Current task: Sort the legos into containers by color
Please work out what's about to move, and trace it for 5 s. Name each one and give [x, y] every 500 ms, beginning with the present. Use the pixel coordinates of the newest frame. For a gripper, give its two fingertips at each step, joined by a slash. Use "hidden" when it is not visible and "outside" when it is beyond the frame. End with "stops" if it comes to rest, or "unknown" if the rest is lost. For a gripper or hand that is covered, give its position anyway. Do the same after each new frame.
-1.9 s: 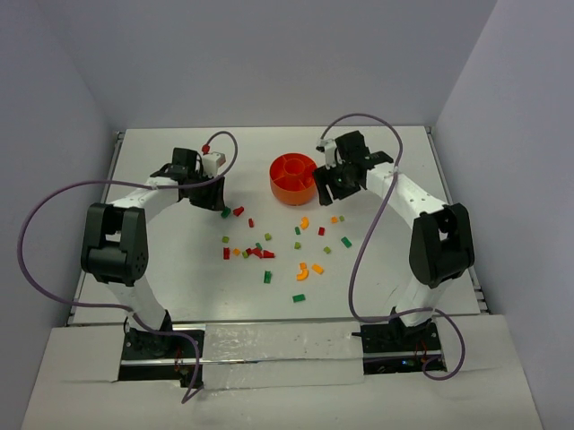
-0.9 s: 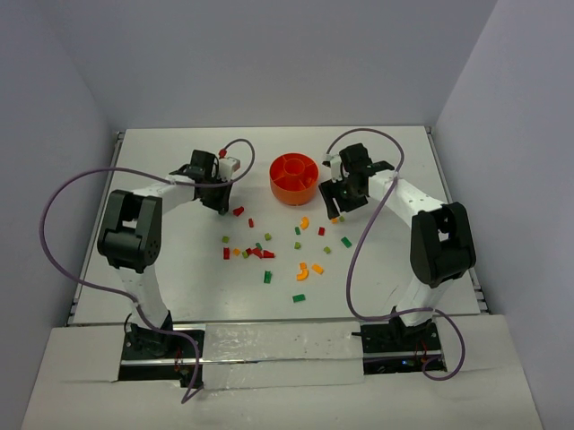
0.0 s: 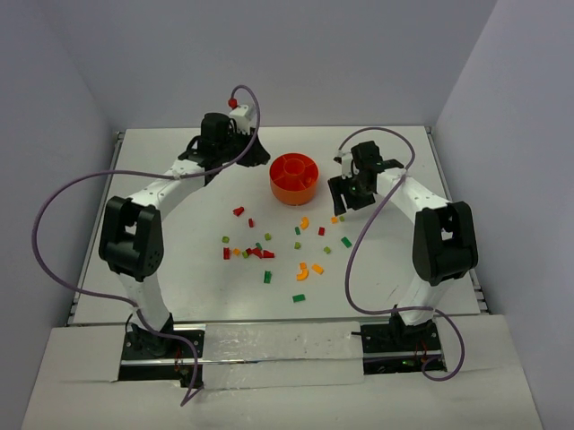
small orange lego: [334, 219] [334, 219] [334, 219] [334, 219] [334, 219] [334, 219] [334, 219] [333, 213] [332, 207] hidden hidden
robot's left gripper: [266, 155]/[269, 156] [285, 170]/[288, 171] [289, 176]/[292, 177] [286, 176]/[292, 179] [284, 169]/[293, 173] [266, 160]/[277, 164] [245, 164]/[256, 166] [240, 169]/[252, 171] [233, 192]/[244, 196] [232, 206]/[242, 212] [236, 219]/[245, 228]
robot's right gripper: [336, 214]/[354, 208] [337, 213]/[355, 208] [338, 213]/[356, 208] [338, 213]/[356, 208] [339, 212]/[354, 207] [327, 219]/[339, 215] [325, 220]/[336, 216] [330, 220]/[334, 219] [326, 202]/[330, 200] [314, 165]/[318, 163] [309, 174]/[313, 172]

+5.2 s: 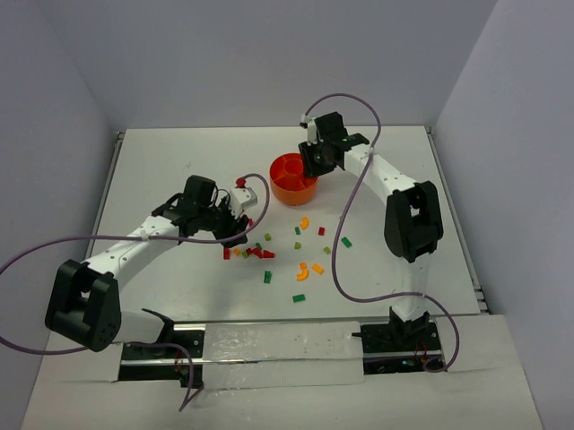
long dark green lego brick: [267, 277] [267, 277] [267, 277] hidden hidden hidden hidden [276, 181] hidden hidden hidden
robot's left gripper: [240, 228]/[247, 240] [253, 253]/[256, 267] [264, 263]/[255, 279] [276, 263]/[262, 271] [272, 272]/[258, 278] [268, 276]/[263, 278] [269, 265]/[265, 269] [272, 186]/[273, 191] [277, 176]/[278, 181] [283, 180]/[283, 184] [285, 176]/[286, 183]
robot's right gripper: [304, 176]/[312, 173] [299, 179]/[318, 173] [305, 178]/[329, 170] [324, 177]/[350, 171] [331, 179]/[357, 173] [334, 184]/[359, 179] [334, 188]/[359, 184] [331, 187]/[356, 182] [331, 187]/[356, 182] [332, 189]/[357, 184] [332, 200]/[355, 195]

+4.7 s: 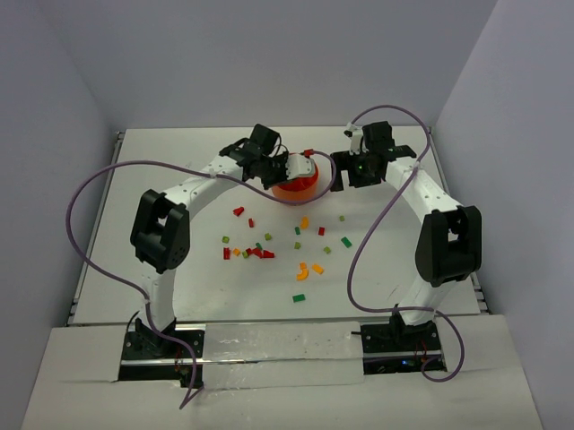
rectangular orange lego: [317, 268] [317, 268] [317, 268] [317, 268] [317, 268] [318, 268] [320, 258] [321, 213] [310, 183] [309, 179] hidden
robot's left gripper: [284, 179]/[284, 184] [285, 174]/[286, 182] [286, 166]/[288, 174] [246, 160]/[253, 167] [243, 173]/[249, 180] [241, 175]/[248, 182] [241, 176]/[247, 183] [239, 188]/[246, 195] [241, 184]/[247, 191] [242, 182]/[250, 190] [243, 180]/[250, 188]
robot's right gripper: [332, 189]/[357, 185] [332, 204]/[354, 200] [323, 228]/[335, 221] [306, 261]/[315, 251] [310, 268]/[318, 259] [310, 269]/[317, 260] [317, 267]/[319, 264] [316, 220]/[319, 218] [307, 176]/[310, 175] [306, 172]/[309, 171] [302, 175]/[316, 170]

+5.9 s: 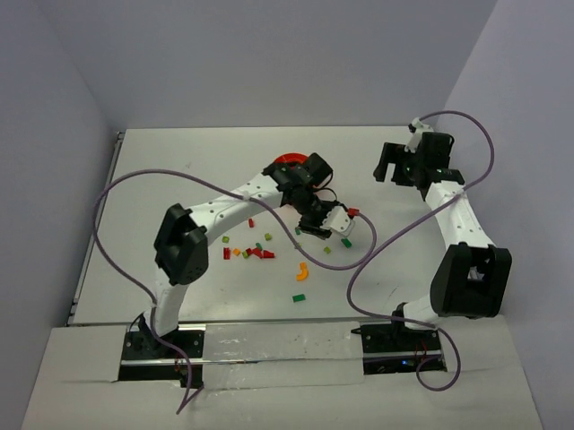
flat dark green lego: [346, 242] [346, 242] hidden [343, 246] [334, 243] hidden hidden hidden hidden hidden hidden
robot's left gripper: [331, 227]/[325, 239] [349, 242]/[344, 250] [356, 241]/[352, 251] [347, 243]/[343, 251] [338, 248]/[337, 251] [313, 187]/[313, 191] [275, 177]/[276, 181] [281, 179]/[282, 182] [287, 179]/[287, 184] [288, 174]/[289, 182] [250, 153]/[258, 161]
robot's right gripper: [375, 173]/[402, 176] [392, 184]/[419, 189] [398, 190]/[425, 196] [397, 191]/[425, 197] [397, 190]/[424, 195] [388, 189]/[414, 195] [373, 182]/[398, 186] [367, 182]/[392, 185] [365, 182]/[390, 185] [355, 186]/[381, 186] [318, 213]/[340, 206]

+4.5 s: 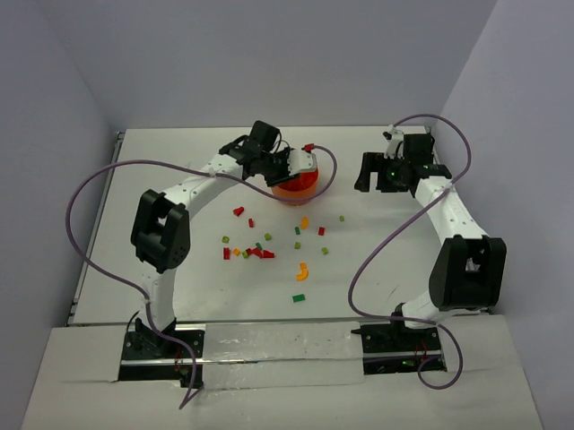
curved orange lego: [305, 222] [305, 222] [305, 222] hidden hidden hidden hidden hidden hidden hidden [310, 180]
robot's left gripper: [288, 174]/[289, 182] [250, 153]/[258, 161] [222, 164]/[233, 168] [222, 164]/[234, 168] [222, 164]/[233, 168] [221, 164]/[233, 168] [221, 164]/[234, 169] [224, 161]/[237, 167] [225, 162]/[238, 168] [227, 165]/[240, 171] [264, 217]/[273, 226]
robot's right gripper: [355, 186]/[381, 186] [317, 213]/[340, 206] [306, 221]/[326, 218] [300, 220]/[319, 217] [303, 225]/[313, 223] [311, 230]/[315, 229] [318, 204]/[322, 204] [316, 181]/[320, 180] [309, 175]/[316, 174] [305, 176]/[319, 175] [321, 161]/[349, 162]

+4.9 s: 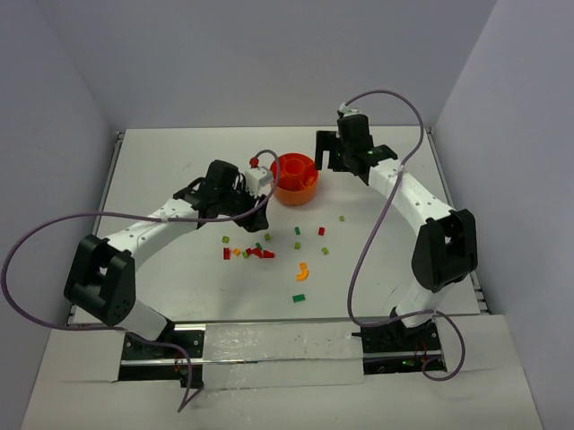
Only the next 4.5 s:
robot's left gripper: [259, 218]/[269, 226] [298, 212]/[301, 222] [298, 220]/[300, 232] [298, 228]/[300, 238] [299, 227]/[301, 236] [301, 227]/[302, 236] [296, 227]/[297, 234] [293, 230]/[293, 230] [288, 206]/[288, 206] [285, 187]/[286, 188]
robot's right gripper: [317, 163]/[345, 163] [344, 162]/[371, 167] [345, 162]/[373, 167] [345, 162]/[373, 167] [345, 162]/[373, 167] [344, 163]/[371, 167] [344, 165]/[371, 170] stops

